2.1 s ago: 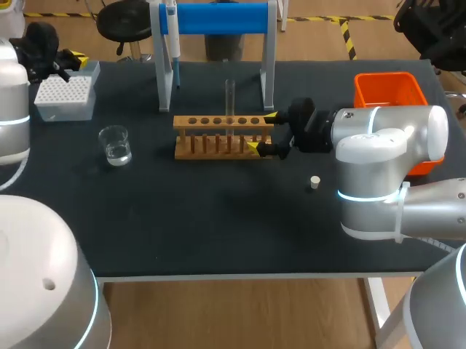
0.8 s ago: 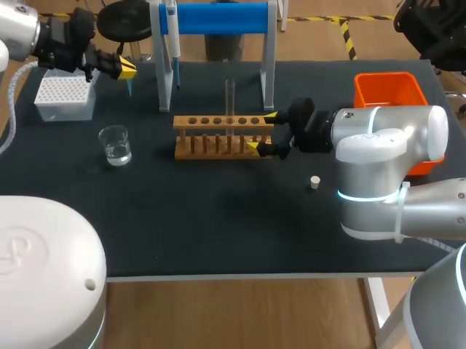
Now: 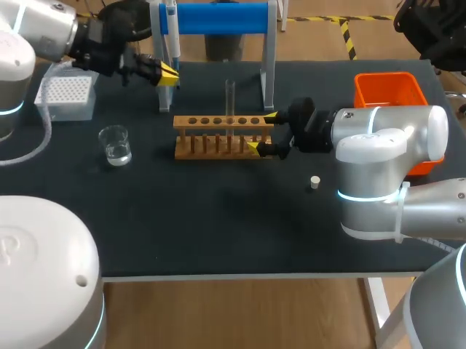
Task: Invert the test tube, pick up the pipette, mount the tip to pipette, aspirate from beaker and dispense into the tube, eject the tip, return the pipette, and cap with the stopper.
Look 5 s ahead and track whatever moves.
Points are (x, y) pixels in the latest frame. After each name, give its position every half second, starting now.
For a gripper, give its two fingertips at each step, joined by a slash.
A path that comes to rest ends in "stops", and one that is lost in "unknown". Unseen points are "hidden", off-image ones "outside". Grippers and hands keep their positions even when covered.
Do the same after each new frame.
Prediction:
blue pipette tip: (170, 89) (197, 96) (206, 100) (208, 100) (208, 100) (208, 100) (211, 102) (215, 104) stops
robot's left gripper: (177, 77)/(177, 79) (205, 83)/(205, 85) (213, 86)/(214, 88) (215, 88)/(216, 90) (215, 88)/(216, 90) (215, 88)/(216, 90) (217, 90)/(218, 92) (223, 93)/(224, 95) stops
robot's right gripper: (247, 145)/(261, 121) (247, 145)/(261, 121) (247, 145)/(261, 121) (247, 145)/(261, 121) (251, 143)/(264, 120) (256, 135)/(262, 106) (248, 134)/(248, 103) (239, 131)/(238, 103) (226, 126)/(224, 98) (216, 119)/(214, 97) (208, 116)/(206, 98)

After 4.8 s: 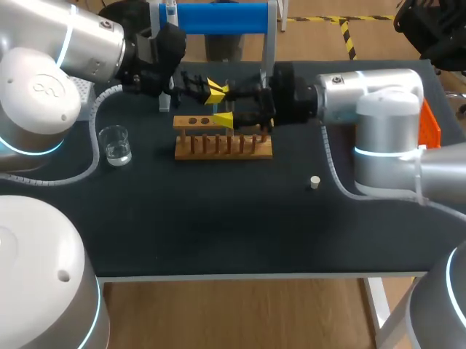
blue pipette tip: (216, 105) (216, 105) (215, 104) (214, 104) (218, 108) (253, 116) (301, 124) (334, 130) (346, 134) (351, 135) (352, 135)
robot's left gripper: (223, 93)/(224, 96) (223, 93)/(224, 96) (223, 93)/(223, 96) (222, 93)/(223, 95) (222, 89)/(225, 100) (219, 81)/(227, 109) (219, 81)/(227, 109) (219, 81)/(227, 109) (219, 81)/(227, 109) (219, 81)/(227, 109) (192, 72)/(206, 97)
robot's right gripper: (211, 117)/(208, 98) (204, 116)/(202, 99) (201, 113)/(199, 101) (201, 108)/(200, 106) (204, 111)/(204, 109) (237, 121)/(237, 119) (287, 129)/(286, 127) (321, 136)/(321, 134) (336, 139)/(335, 137) stops

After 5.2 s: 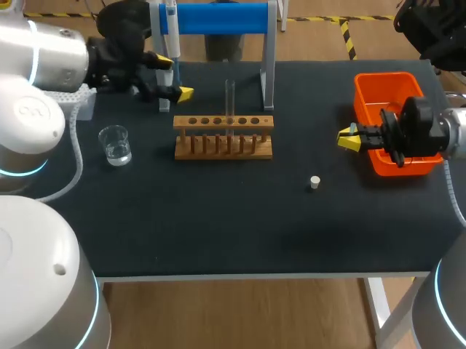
robot's left gripper: (174, 65)/(191, 90) (153, 50)/(178, 72) (147, 36)/(175, 54) (144, 30)/(176, 46) (146, 25)/(179, 39) (147, 23)/(182, 34) (151, 22)/(186, 31) (153, 22)/(188, 29) (155, 22)/(189, 28) (156, 21)/(191, 25) (159, 21)/(189, 25)

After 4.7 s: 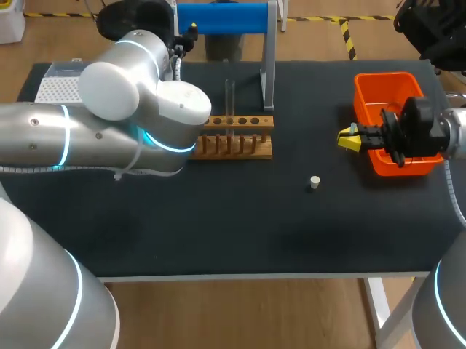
white and blue pipette: (173, 39) (173, 39) (173, 39) (173, 39) (173, 39) (173, 39) (174, 39) (174, 39) (173, 37) (173, 35) (174, 24)
robot's left gripper: (157, 21)/(191, 25) (160, 21)/(188, 24) (162, 19)/(186, 22) (165, 19)/(183, 21) (165, 18)/(184, 20) (164, 18)/(183, 20) (167, 19)/(180, 20) (166, 18)/(179, 19) (166, 17)/(178, 18) (168, 14)/(177, 15) outside/(178, 1)

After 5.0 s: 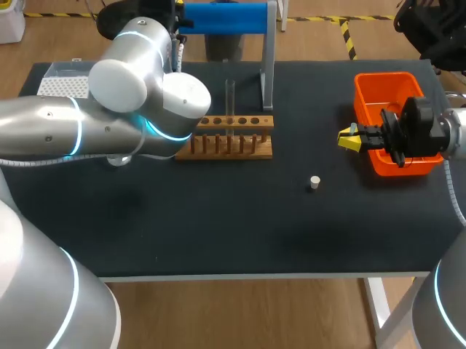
white and blue pipette: (174, 24) (181, 27) (176, 29) (171, 31) (176, 30) (181, 29) (192, 30) (205, 31) (221, 32) (221, 31) (226, 32)
robot's left gripper: outside/(178, 1) (177, 2)/(186, 4) (176, 9)/(186, 12) (172, 5)/(181, 10) (171, 3)/(180, 9) outside/(191, 6) (194, 1)/(201, 8) outside/(218, 8) outside/(232, 7) outside/(231, 6) outside/(237, 8)

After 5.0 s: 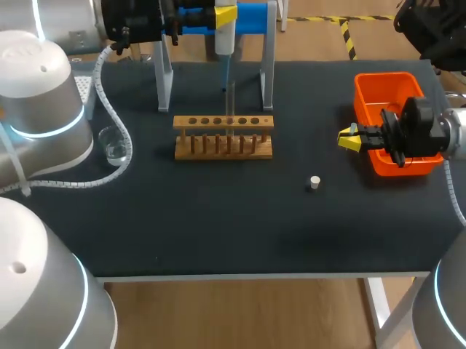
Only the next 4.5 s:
blue pipette tip: (352, 135) (352, 135) (352, 135) (352, 135) (352, 135) (342, 136) (319, 138) (298, 132) (286, 129) (273, 126)
white and blue pipette: (226, 32) (234, 38) (237, 41) stops
robot's left gripper: outside/(237, 8) (245, 7)/(248, 16) stops
robot's right gripper: (336, 140)/(336, 138) (336, 140)/(336, 138) (336, 140)/(336, 138) (336, 140)/(336, 138) (336, 140)/(336, 138) (327, 140)/(327, 138) (304, 143)/(304, 141) (284, 136)/(283, 134) (268, 131)/(268, 129) (259, 131)/(259, 129)

